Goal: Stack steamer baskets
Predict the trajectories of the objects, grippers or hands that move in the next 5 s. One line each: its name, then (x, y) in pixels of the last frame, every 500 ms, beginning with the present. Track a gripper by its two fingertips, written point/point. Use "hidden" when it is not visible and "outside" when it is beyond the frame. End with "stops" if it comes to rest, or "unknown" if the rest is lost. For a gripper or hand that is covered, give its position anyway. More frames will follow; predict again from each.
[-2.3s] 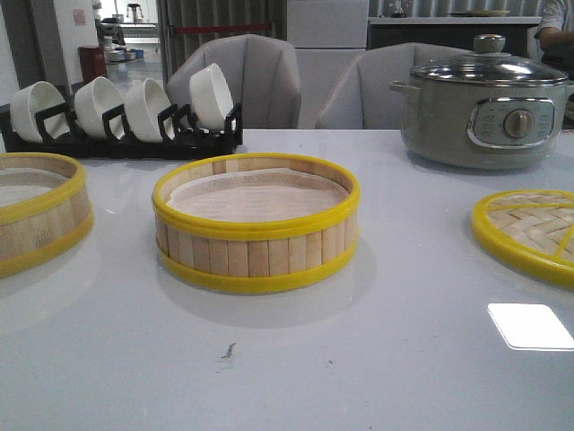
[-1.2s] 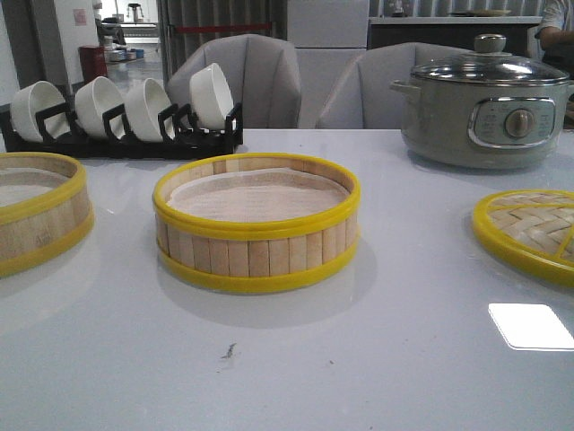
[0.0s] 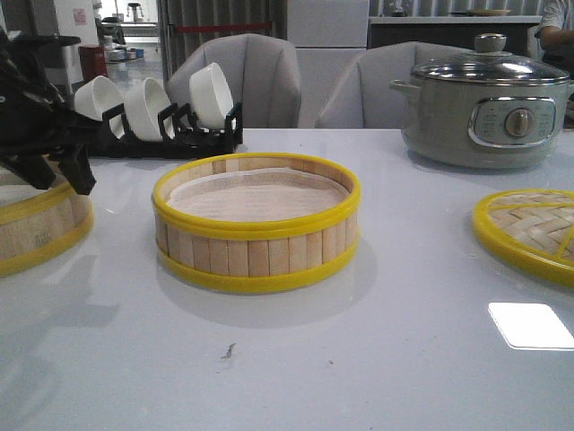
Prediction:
bamboo steamer basket with yellow rims: (36, 212) (37, 206) (64, 160) (152, 122) (251, 166) (253, 168) stops
left gripper: (45, 188)/(86, 193) (52, 197)/(87, 204) (105, 142)/(127, 148) (223, 105)/(247, 112) (328, 164)/(356, 173) (323, 166)/(359, 179) (320, 168)/(361, 182) outside outside outside outside

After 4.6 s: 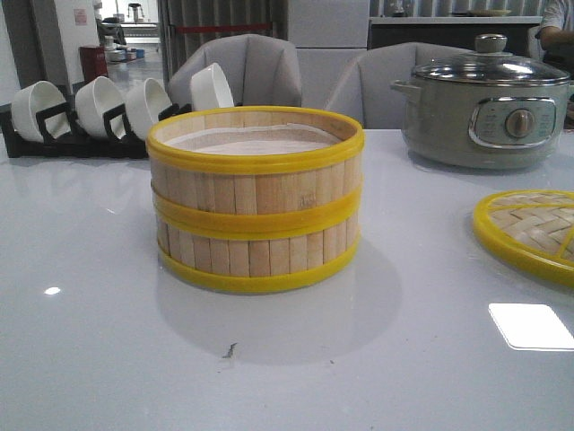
right gripper: outside outside outside outside outside outside outside outside (572, 193)/(572, 196) (569, 204)/(572, 207) (569, 206)/(572, 209)

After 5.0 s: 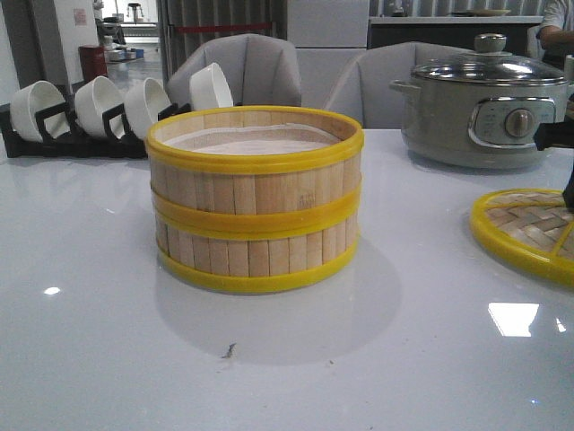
woven steamer lid with yellow rim: (531, 233) (484, 133) (429, 57) (338, 85) (263, 110) (260, 120) (258, 125) (255, 121) stops
right gripper: (570, 207)/(572, 209) (498, 100)/(515, 103) (422, 20)/(449, 22) (332, 47)/(360, 49) (256, 71)/(284, 73) (253, 82)/(281, 84) (249, 89)/(277, 90) (246, 85)/(274, 86) (244, 84)/(272, 85) (248, 75)/(276, 76) (262, 49)/(291, 49)

